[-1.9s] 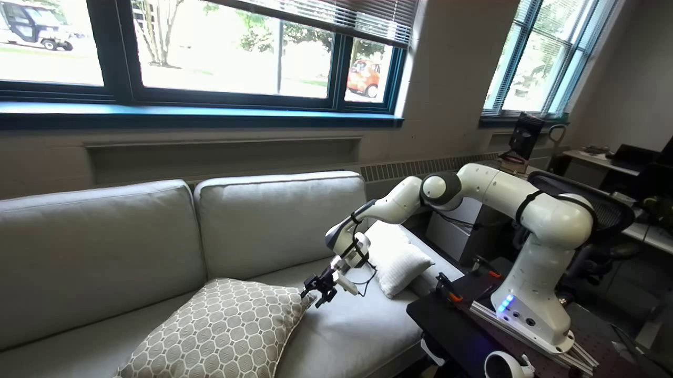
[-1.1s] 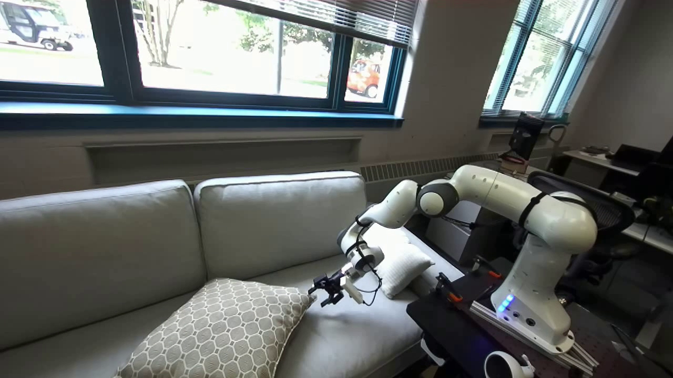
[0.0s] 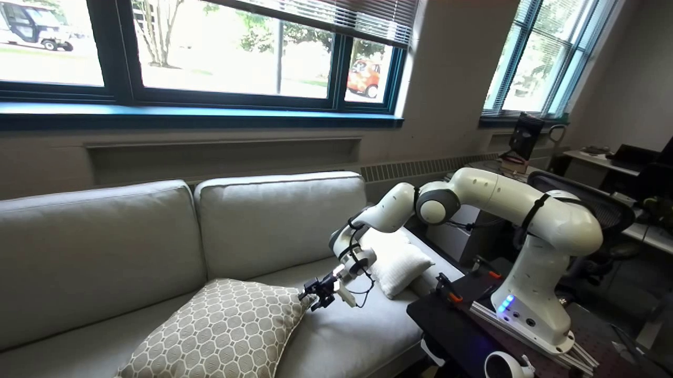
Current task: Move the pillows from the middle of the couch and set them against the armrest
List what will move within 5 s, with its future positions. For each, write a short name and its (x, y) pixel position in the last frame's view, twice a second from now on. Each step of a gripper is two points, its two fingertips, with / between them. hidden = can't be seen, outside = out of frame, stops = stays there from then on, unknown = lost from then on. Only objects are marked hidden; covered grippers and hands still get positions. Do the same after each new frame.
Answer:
patterned beige pillow: (223, 337) (223, 337) (223, 337) (223, 337) (222, 336) (227, 333) (238, 330) (263, 322) (294, 312) (318, 306) (356, 292)
gripper: (311, 308)/(300, 297) (308, 302)/(297, 293) (306, 301)/(302, 298) (305, 300)/(304, 299) (308, 303)/(307, 303) (313, 305)/(311, 305) (323, 303)/(321, 303) (337, 274)/(335, 274) (360, 256)/(358, 256) (384, 256)/(383, 256) (416, 239)/(415, 239)

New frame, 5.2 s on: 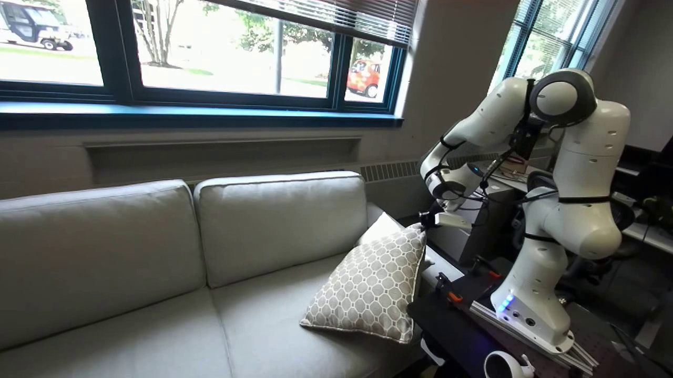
patterned beige pillow: (371, 287) (382, 276) (381, 278) (383, 283) (380, 284) (376, 275) (374, 267) stops
gripper: (423, 230)/(422, 230) (425, 214)/(424, 214) (425, 219)/(423, 219) (427, 224)/(426, 225) (419, 231)/(418, 232) (403, 211)/(401, 211) (396, 206)/(394, 206) (395, 204)/(394, 204) (390, 199)/(389, 200) (385, 197)/(383, 197) (384, 211)/(383, 211)

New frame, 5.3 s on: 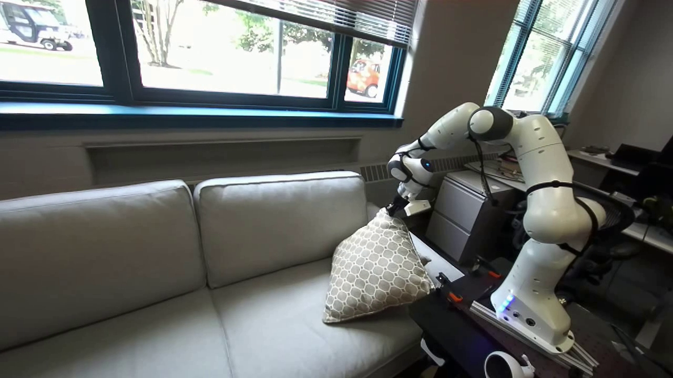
patterned beige pillow: (376, 269) (376, 269) (376, 271) (376, 274) (376, 276) (376, 279) (376, 280) (376, 278) (375, 271) (377, 261) (381, 249)
gripper: (389, 216)/(388, 216) (391, 216)/(390, 216) (394, 220)/(393, 220) (403, 224)/(396, 227) (402, 233)/(391, 236) (402, 247)/(393, 248) (398, 250)/(395, 250) (394, 245)/(394, 245) (390, 231)/(389, 231) (382, 214)/(381, 215) (381, 201)/(380, 202)

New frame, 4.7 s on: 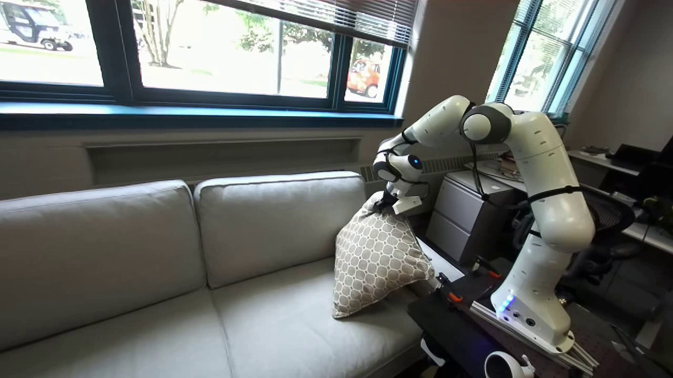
patterned beige pillow: (377, 257) (383, 245) (387, 249) (391, 254) (392, 257) (392, 258) (392, 258) (389, 255) stops
gripper: (380, 210)/(379, 211) (384, 199)/(383, 199) (394, 209)/(394, 210) (400, 215)/(399, 215) (402, 217)/(401, 218) (411, 219)/(403, 223) (415, 218)/(402, 225) (406, 210)/(392, 216) (395, 193)/(381, 198) (387, 174)/(372, 177) (375, 166)/(361, 169)

